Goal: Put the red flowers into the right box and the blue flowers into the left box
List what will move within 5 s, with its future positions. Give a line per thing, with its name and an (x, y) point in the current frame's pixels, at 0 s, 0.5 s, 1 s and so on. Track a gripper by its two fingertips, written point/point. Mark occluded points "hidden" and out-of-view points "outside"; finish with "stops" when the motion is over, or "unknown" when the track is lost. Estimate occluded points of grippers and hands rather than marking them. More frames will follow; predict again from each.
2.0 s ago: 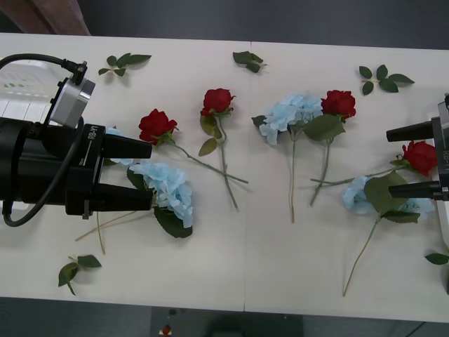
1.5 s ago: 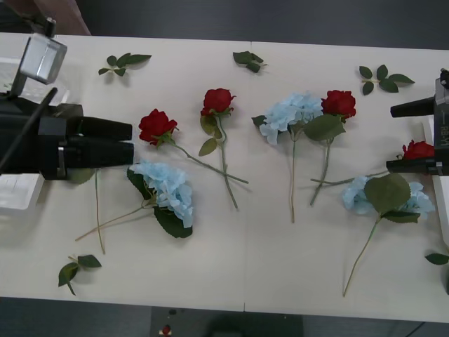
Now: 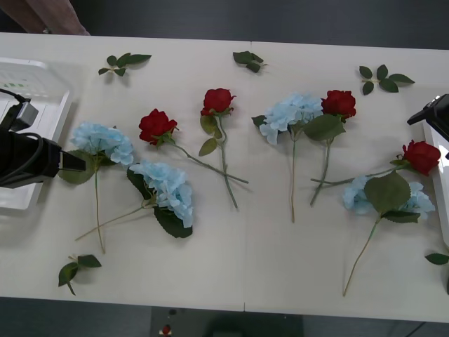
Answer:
blue hydrangea: (98, 166) (98, 166) (98, 166) (98, 166) (98, 166) (92, 160) (66, 116) hidden (1, 121) hidden hidden
red rose: (396, 165) (396, 165) (396, 165) (396, 165) (396, 166) (396, 167) (396, 168) (396, 171) (397, 175) hidden hidden
left gripper: (86, 164)/(85, 168) (97, 164)/(94, 167) (102, 165)/(97, 168) (104, 165)/(94, 168) (105, 166)/(91, 169) (94, 161)/(90, 163) (63, 117)/(59, 119) outside outside outside outside
right gripper: (408, 122)/(446, 157) (397, 135)/(426, 165) (390, 144)/(414, 170) (386, 150)/(408, 175) (382, 157)/(401, 179) (382, 159)/(400, 182) (384, 162)/(400, 184) (387, 168)/(397, 183) (390, 176)/(393, 181) outside outside

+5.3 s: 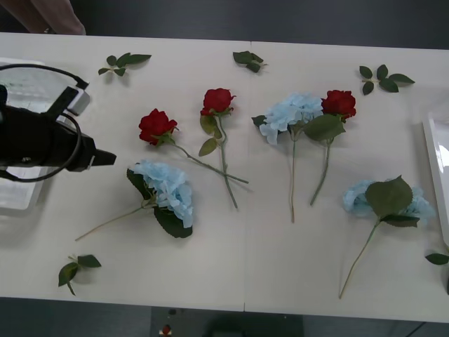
blue hydrangea: (153, 199) (153, 199) (153, 199) (153, 199) (153, 199) (153, 199) (131, 178) (76, 126) (21, 75) (8, 73) (5, 84)
left gripper: (116, 157)/(112, 162) (129, 188)/(123, 187) (141, 214)/(132, 207) (145, 218)/(134, 205) (150, 222)/(135, 204) (148, 219)/(137, 204) (144, 213)/(138, 206) outside outside outside outside
right gripper: outside outside outside outside outside outside (412, 153)/(439, 183) (382, 189)/(414, 210) (351, 225)/(389, 237) (348, 232)/(384, 241) (352, 231)/(383, 240)

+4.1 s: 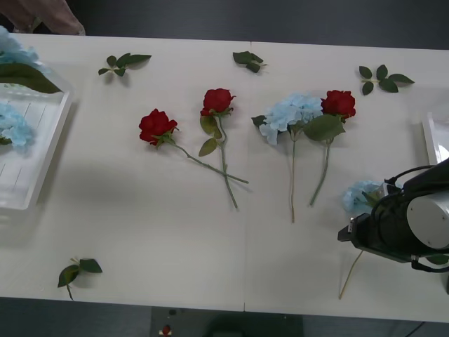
blue hydrangea: (10, 65) (7, 75) (5, 86) (4, 100) (4, 99) (4, 99) hidden hidden hidden hidden (4, 99)
blue hydrangea: (384, 216) (383, 217) (381, 218) (380, 218) (379, 210) (400, 179) (378, 122) (357, 64) (333, 22) (294, 16) (260, 26)
left gripper: outside outside outside outside outside (17, 85)/(17, 91) (60, 83)/(58, 88) (102, 81)/(100, 86) (161, 85)/(158, 90) (236, 96)/(231, 102) (271, 116)/(263, 121)
right gripper: (345, 232)/(384, 242) (349, 232)/(384, 241) (353, 231)/(383, 240) (359, 232)/(379, 239) (372, 228)/(376, 230) (394, 199)/(398, 201) (368, 150)/(371, 153) (341, 101)/(343, 105) (313, 61)/(314, 65) (282, 47)/(282, 52) (262, 52)/(263, 56)

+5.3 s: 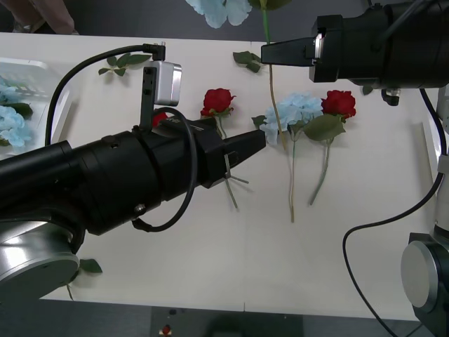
blue hydrangea: (260, 28) (264, 26) (269, 23) (267, 19) (223, 10) (88, 11) hidden hidden hidden hidden hidden
left gripper: (265, 138)/(258, 142) (262, 125)/(257, 128) (259, 111)/(255, 115) (256, 100)/(254, 104) (222, 95)/(220, 98) (83, 102)/(81, 105) outside outside outside outside outside
right gripper: (261, 52)/(262, 56) (261, 52)/(262, 56) (261, 52)/(262, 56) (261, 52)/(263, 56) (257, 53)/(267, 57) (261, 51)/(273, 56) (286, 69)/(296, 75) (322, 100)/(329, 109) (334, 128)/(345, 129) (328, 137)/(347, 137) (319, 141)/(345, 141)

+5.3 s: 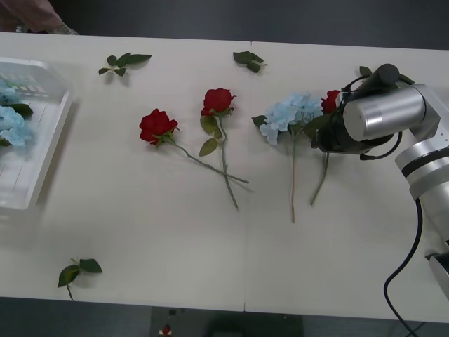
red rose: (177, 143) (177, 143) (177, 143) (177, 143) (177, 143) (177, 143) (185, 142) (182, 124) (224, 41) (297, 4) (348, 1)
left gripper: outside (55, 108)/(29, 116) (134, 103)/(111, 120) (161, 113)/(140, 130) (175, 126)/(154, 142) (188, 140)/(169, 153) (184, 145)/(180, 147) (182, 126)/(178, 128) (220, 37)/(215, 40) outside outside
right gripper: (316, 143)/(342, 144) (319, 144)/(342, 145) (331, 145)/(338, 146) outside outside outside outside outside outside outside outside

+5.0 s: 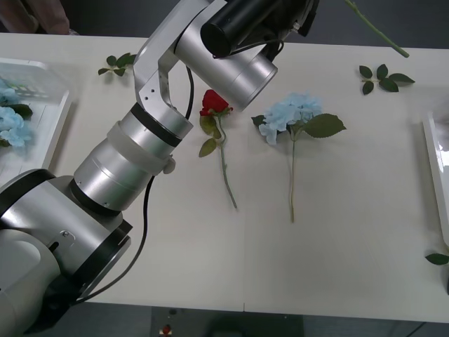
red rose: (348, 1) (359, 1) (361, 1) (360, 2) (360, 2) (370, 2) (406, 2) hidden hidden hidden hidden
left gripper: outside outside outside outside outside outside outside outside (267, 4)/(239, 6) (238, 93)/(210, 98) (230, 123)/(205, 127)
right gripper: outside (430, 36)/(434, 48) (395, 25)/(401, 36) (362, 22)/(368, 28) (357, 23)/(359, 27) (366, 23)/(368, 27) (400, 22)/(401, 26) outside outside outside outside

